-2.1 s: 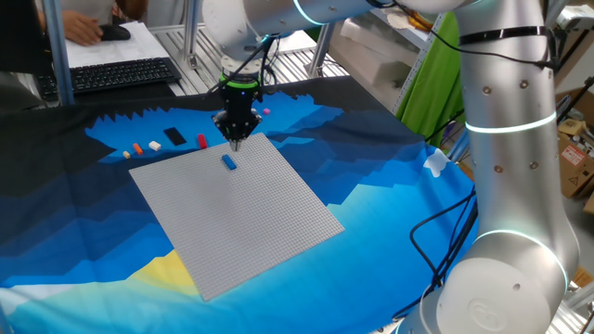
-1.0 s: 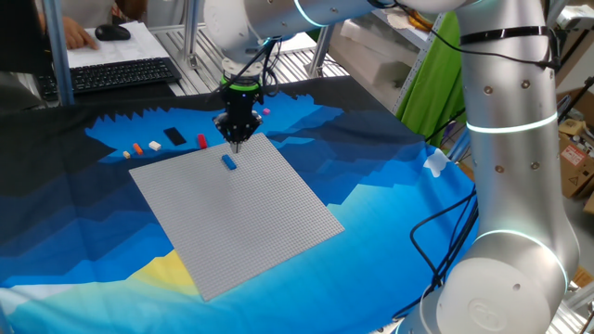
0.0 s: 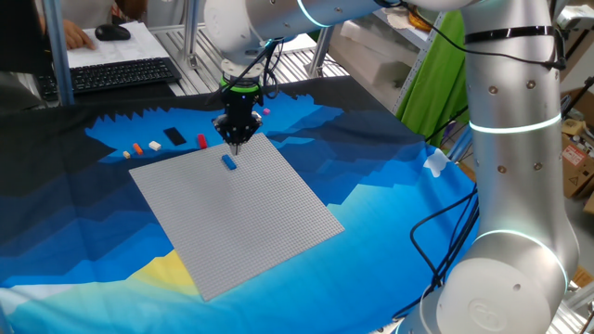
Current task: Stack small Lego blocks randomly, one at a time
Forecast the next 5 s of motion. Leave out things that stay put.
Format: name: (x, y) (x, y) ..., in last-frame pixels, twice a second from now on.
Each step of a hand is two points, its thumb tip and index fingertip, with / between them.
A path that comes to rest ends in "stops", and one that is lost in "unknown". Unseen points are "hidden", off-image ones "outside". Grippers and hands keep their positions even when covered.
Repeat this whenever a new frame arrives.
human hand: (88, 40)/(94, 48) (86, 40)/(92, 49) (84, 41)/(91, 49) (83, 41)/(89, 49) (80, 40)/(85, 50) (79, 40)/(82, 50) stops

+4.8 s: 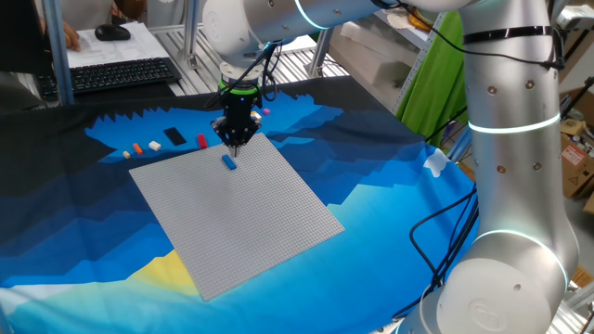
human hand: (78, 38)/(78, 49) (78, 38)/(78, 49) (78, 38)/(78, 49) (78, 38)/(78, 49) (78, 38)/(78, 49) (78, 38)/(78, 49) (78, 39)/(79, 50) (85, 40)/(87, 51) (111, 49)/(114, 62) (143, 56)/(152, 68) (145, 58)/(153, 71)

